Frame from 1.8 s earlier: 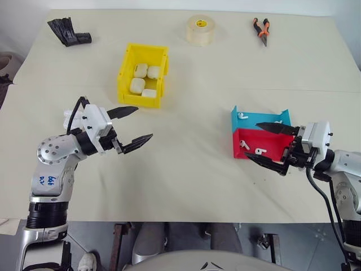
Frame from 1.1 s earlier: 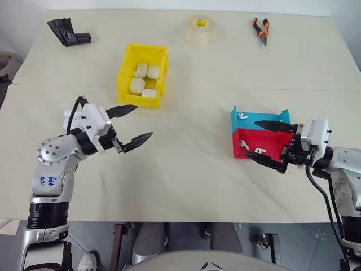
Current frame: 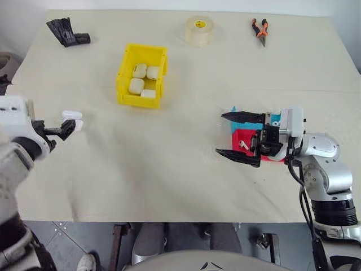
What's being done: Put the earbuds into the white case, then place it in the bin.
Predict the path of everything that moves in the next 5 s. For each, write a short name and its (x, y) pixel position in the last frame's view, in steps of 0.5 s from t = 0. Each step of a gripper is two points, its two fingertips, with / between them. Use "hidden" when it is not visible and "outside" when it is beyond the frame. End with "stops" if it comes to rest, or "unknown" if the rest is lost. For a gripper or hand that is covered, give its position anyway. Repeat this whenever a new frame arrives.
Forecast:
white earbud case: (72, 120) (69, 123) (69, 123) (72, 125) (118, 125) (170, 119) (208, 124) (218, 131) (218, 134) stops
left gripper: (43, 121)/(74, 120) (64, 119)/(87, 128) (62, 118)/(85, 129) (64, 124)/(82, 133) (110, 121)/(129, 136) (163, 114)/(181, 133) (202, 117)/(218, 140) (213, 124)/(227, 148) (214, 126)/(227, 151) stops
right gripper: (221, 116)/(215, 150) (226, 120)/(219, 153) (226, 120)/(218, 153) (226, 119)/(217, 152) (236, 121)/(227, 153) (265, 129)/(253, 160) (286, 139)/(273, 167) (281, 142)/(273, 167) (268, 143)/(266, 162) (256, 144)/(259, 159) (254, 146)/(257, 156)

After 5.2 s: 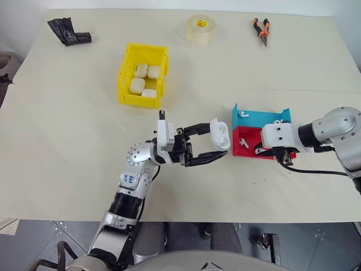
white earbud case: (220, 134) (218, 132) (217, 131) (217, 130) (217, 129) (213, 127) (205, 125) (206, 124) (208, 123) stops
white earbud: (260, 151) (241, 129) (232, 125) (223, 120) (221, 120) (215, 121) (207, 119) (208, 118) (210, 117) (208, 116) (208, 114)
left gripper: (215, 127)/(228, 152) (214, 124)/(226, 150) (214, 124)/(224, 149) (213, 124)/(223, 149) (214, 124)/(223, 147) (210, 121)/(220, 145) (200, 120)/(213, 143) (201, 119)/(215, 142) (203, 117)/(217, 140) (202, 116)/(216, 139) (202, 116)/(216, 137)
right gripper: (254, 147)/(257, 154) (240, 124)/(236, 133) (232, 119)/(227, 128) (223, 114)/(218, 122) (221, 113)/(216, 121) (238, 107)/(224, 131) (298, 126)/(278, 148) (296, 98)/(283, 127) (267, 99)/(271, 126) (266, 107)/(277, 132) (269, 119)/(277, 132)

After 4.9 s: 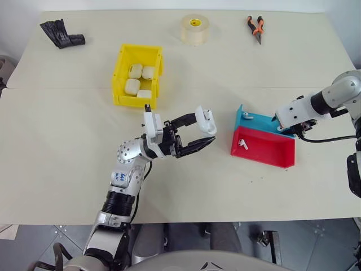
white earbud case: (206, 121) (207, 120) (206, 120) (207, 119) (208, 119) (209, 117) (209, 116) (211, 115) (212, 117) (212, 116) (213, 127)
white earbud: (208, 115) (209, 114) (208, 113) (208, 113) (209, 113) (211, 110) (212, 109) (214, 108) (215, 110) (215, 109) hidden
white earbud: (248, 116) (249, 115) (249, 115) (248, 115) (247, 115) (242, 104) (234, 103) (223, 110) (220, 116) (218, 120) hidden
left gripper: (201, 116)/(215, 137) (202, 115)/(217, 136) (201, 115)/(216, 136) (202, 115)/(217, 136) (203, 114)/(218, 136) (204, 112)/(219, 134) (206, 110)/(220, 134) (207, 110)/(221, 133) (208, 111)/(221, 134) (207, 110)/(221, 133) (210, 120)/(218, 144)
right gripper: (271, 120)/(281, 133) (258, 114)/(263, 129) (247, 108)/(246, 121) (245, 110)/(245, 120) (244, 111)/(243, 118) (240, 100)/(237, 108) (234, 98)/(229, 106) (224, 105)/(218, 112) (222, 112)/(216, 119) (219, 118)/(211, 136) (217, 128)/(211, 144)

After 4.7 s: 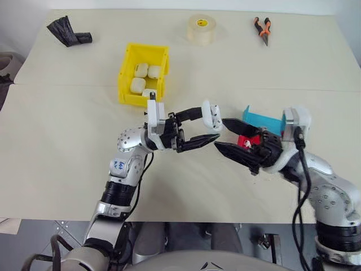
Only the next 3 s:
white earbud case: (212, 117) (213, 134) (210, 146) (184, 122) (134, 68) (143, 77) (149, 84)
left gripper: (208, 112)/(220, 135) (212, 126)/(217, 150) (211, 134)/(211, 159) (179, 113)/(188, 134) (125, 66)/(146, 74) (131, 72)/(153, 83) (139, 110)/(153, 134)
right gripper: (222, 120)/(214, 142) (213, 134)/(208, 145) (212, 145)/(210, 148) (236, 137)/(231, 147) (245, 115)/(228, 143) (246, 113)/(230, 141) (246, 123)/(235, 152)

